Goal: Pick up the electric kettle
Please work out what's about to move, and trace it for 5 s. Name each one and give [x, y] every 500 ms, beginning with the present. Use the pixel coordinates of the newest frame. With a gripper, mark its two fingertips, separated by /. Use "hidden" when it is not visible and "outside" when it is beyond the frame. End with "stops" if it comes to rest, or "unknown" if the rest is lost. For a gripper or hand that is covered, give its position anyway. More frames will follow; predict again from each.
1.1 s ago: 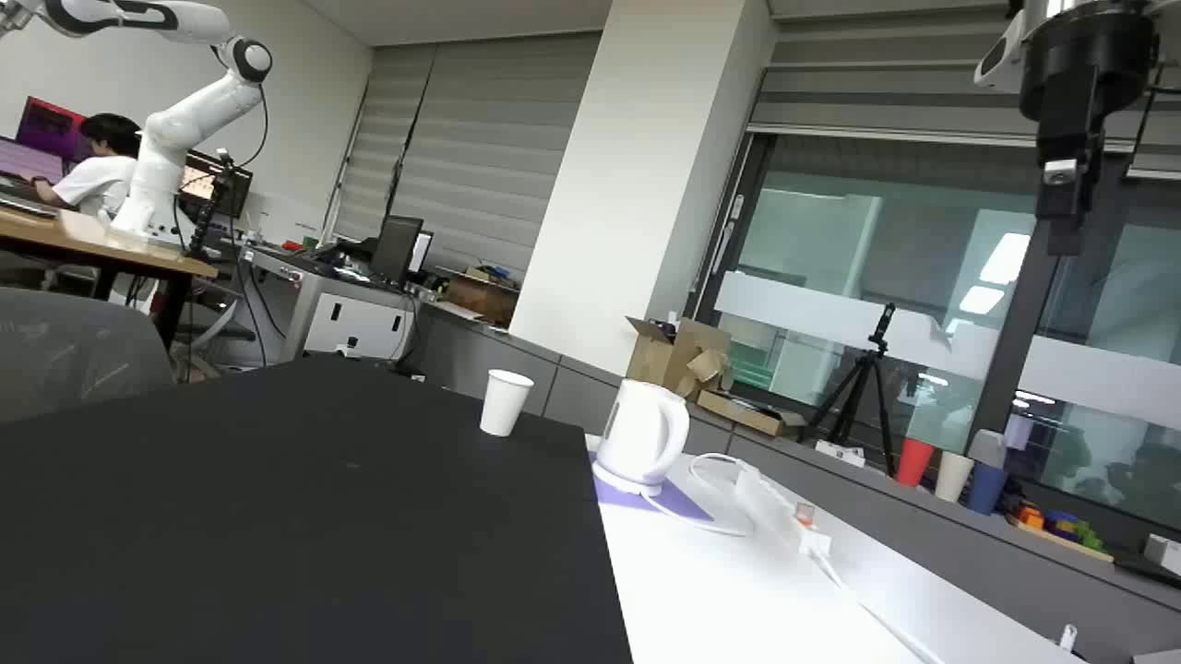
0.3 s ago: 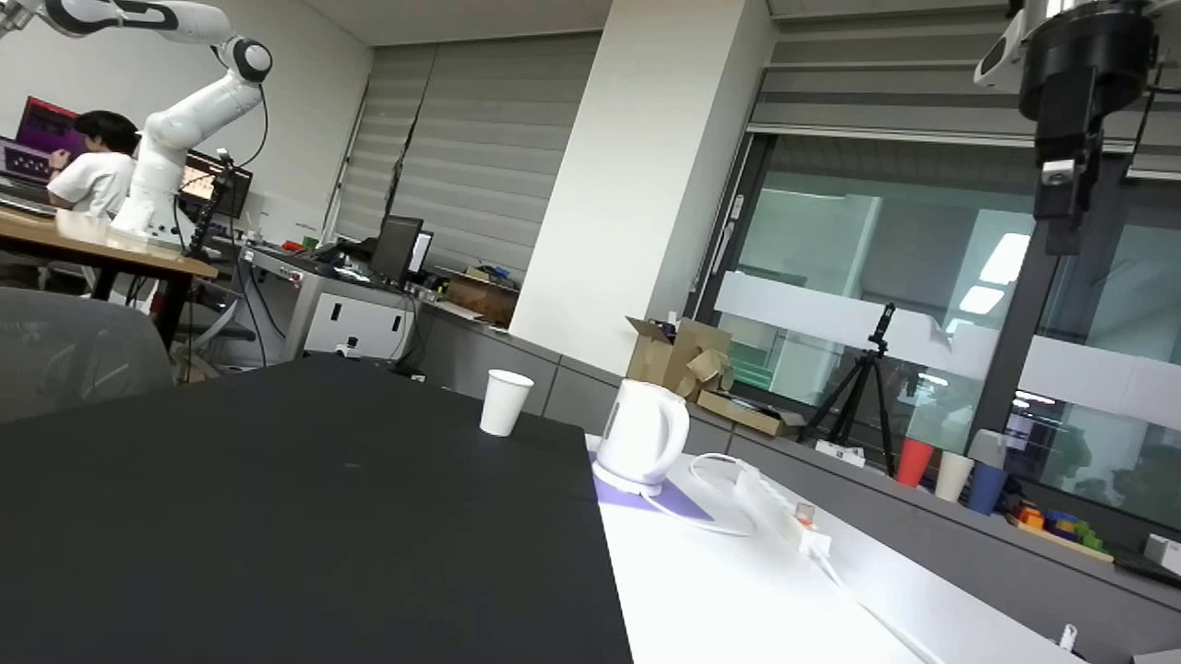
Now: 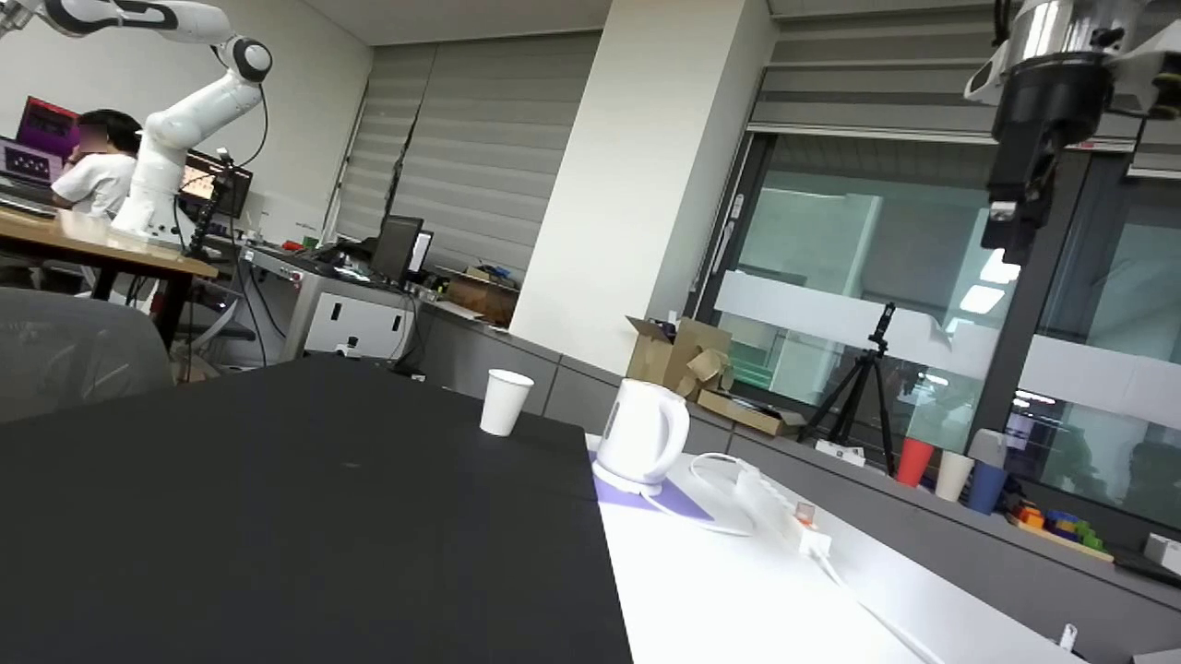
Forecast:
gripper: [1010, 263]/[996, 249] [918, 308]/[900, 305] [802, 314]/[796, 313] [742, 330]/[742, 330] [745, 328]/[745, 328] [738, 337]/[737, 337] [712, 372]/[712, 372] [698, 390]/[698, 390] [698, 392]/[698, 392] [693, 399]/[693, 398] [689, 401]/[689, 401]

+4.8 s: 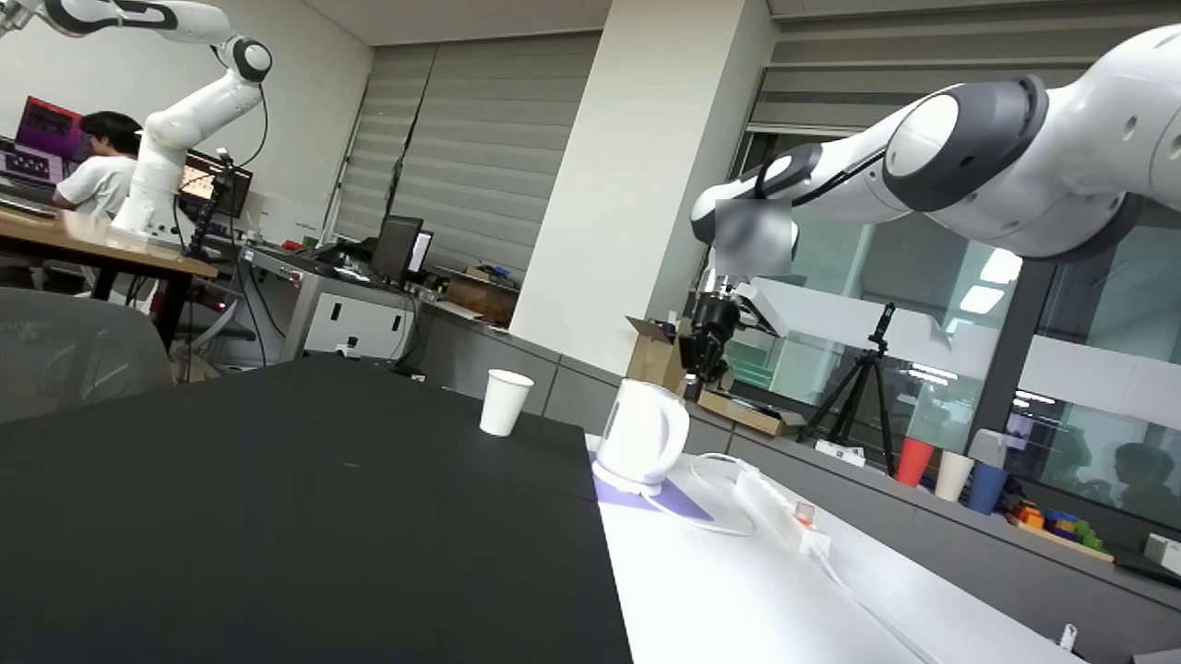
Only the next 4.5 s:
gripper: [691, 401]/[690, 401] [689, 401]/[689, 401] [687, 405]/[687, 405] [685, 404]/[685, 404] [684, 403]/[684, 403] [682, 404]/[682, 403] [673, 396]/[672, 396] [667, 366]/[663, 364] [695, 342]/[675, 335] [722, 329]/[691, 320]

